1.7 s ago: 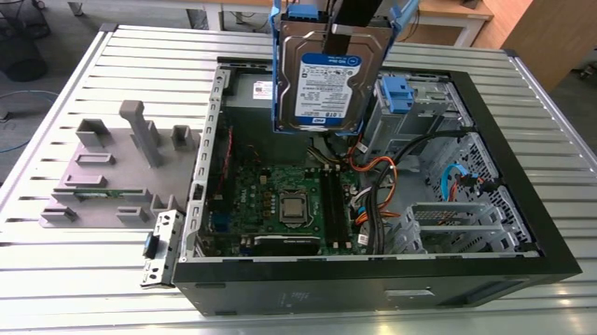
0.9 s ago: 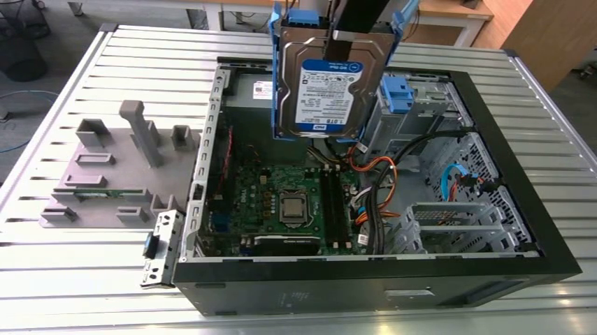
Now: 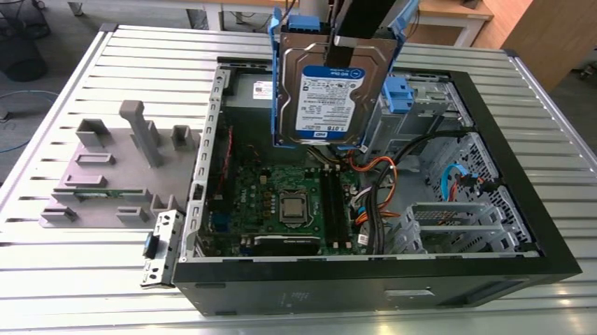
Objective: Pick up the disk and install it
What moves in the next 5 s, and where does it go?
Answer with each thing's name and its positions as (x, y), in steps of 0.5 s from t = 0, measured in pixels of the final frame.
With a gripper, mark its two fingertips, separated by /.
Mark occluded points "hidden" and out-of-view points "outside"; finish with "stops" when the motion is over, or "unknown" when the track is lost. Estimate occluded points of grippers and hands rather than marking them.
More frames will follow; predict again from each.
hard drive in blue caddy: (330, 87) (331, 89) (332, 92) (333, 96) (333, 99) (334, 101) (334, 103) (334, 104) stops
gripper: (332, 47)/(335, 64) (333, 50)/(335, 67) (333, 53)/(336, 70) (334, 56)/(336, 73) (334, 59)/(337, 75) (335, 62)/(338, 78) (335, 64)/(338, 80) (335, 65)/(338, 81) stops

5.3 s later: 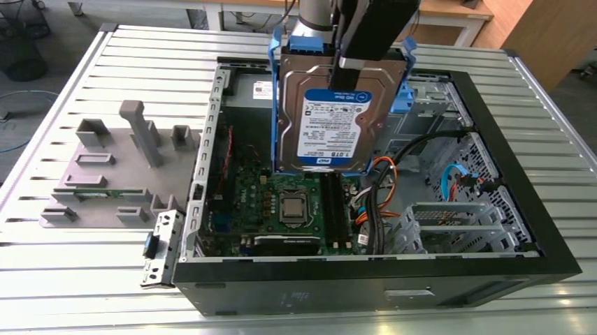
hard drive in blue caddy: (335, 109) (336, 112) (336, 114) (336, 116) (336, 119) (340, 120) (343, 120) (344, 120) (346, 120) (353, 120) (365, 121)
gripper: (336, 70)/(339, 87) (337, 72)/(340, 90) (337, 75)/(340, 93) (337, 77)/(340, 95) (337, 79)/(340, 98) (340, 81)/(344, 99) (346, 81)/(350, 100) (346, 81)/(350, 100) (346, 81)/(350, 100) (354, 81)/(359, 100) (367, 82)/(372, 100)

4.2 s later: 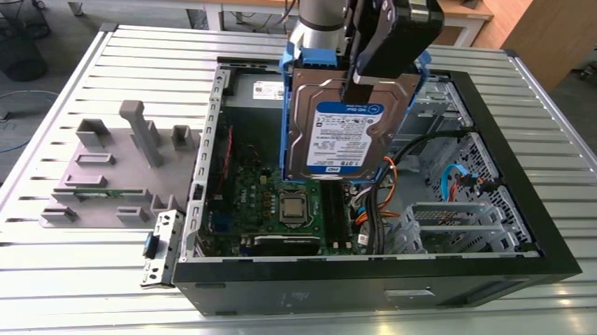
hard drive in blue caddy: (346, 120) (358, 120) (369, 121) (373, 121) (376, 122) (379, 122) (380, 124) (381, 126) (381, 128) (384, 128) (386, 128)
gripper: (348, 81)/(352, 100) (360, 81)/(364, 100) (372, 82)/(377, 101) (382, 82)/(388, 101) (383, 82)/(388, 101) (383, 83)/(389, 101) (384, 85)/(390, 104) (385, 88)/(391, 108) (385, 89)/(391, 108) (386, 89)/(392, 108) (390, 89)/(397, 108)

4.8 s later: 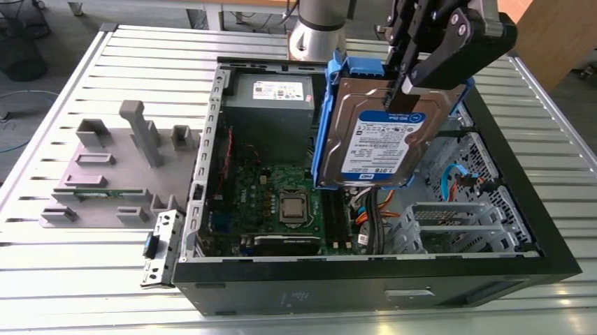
hard drive in blue caddy: (385, 128) (387, 128) (388, 128) (390, 128) (394, 128) (400, 128) (404, 128) (405, 128) (407, 128) (410, 128) (413, 128)
gripper: (388, 89)/(395, 108) (391, 89)/(397, 108) (392, 89)/(398, 108) (393, 89)/(400, 108) (397, 89)/(404, 108) (404, 89)/(412, 109) (409, 90)/(417, 109) (409, 90)/(417, 109) (411, 90)/(419, 109) (416, 90)/(424, 109) (418, 90)/(426, 109)

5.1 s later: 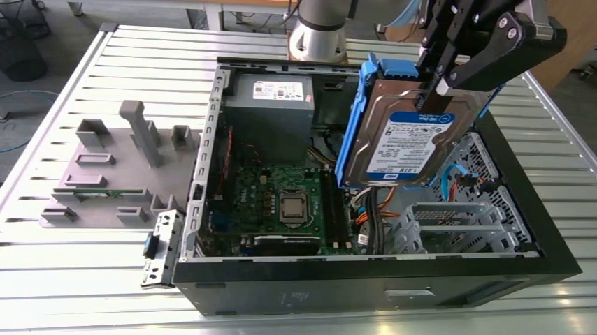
hard drive in blue caddy: (413, 128) (415, 128) (417, 128) (424, 129) (429, 131) (431, 135) (433, 141) (435, 147) stops
gripper: (418, 90)/(426, 109) (419, 90)/(427, 109) (422, 90)/(430, 109) (429, 90)/(437, 109) (434, 92)/(443, 111) (437, 95)/(446, 115) (440, 102)/(449, 122) (443, 109)/(453, 130) stops

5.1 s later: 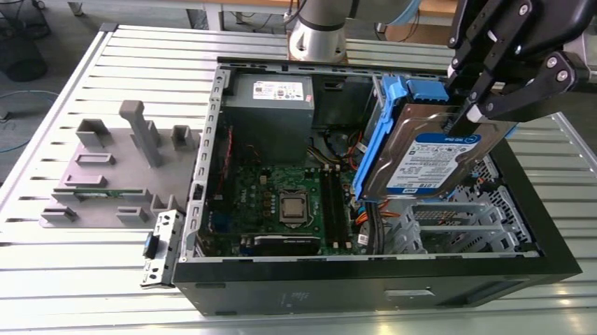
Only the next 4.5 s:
hard drive in blue caddy: (436, 147) (436, 148) (436, 148) (437, 151) (439, 158) (440, 159) (443, 160) (446, 161) (450, 161) (456, 162)
gripper: (443, 108)/(453, 130) (443, 108)/(453, 130) (443, 109)/(453, 131) (445, 113)/(455, 135) (447, 120)/(457, 143) (448, 121)/(458, 144) (450, 122)/(460, 145) (455, 124)/(465, 147) (457, 124)/(467, 147) (464, 125)/(475, 147)

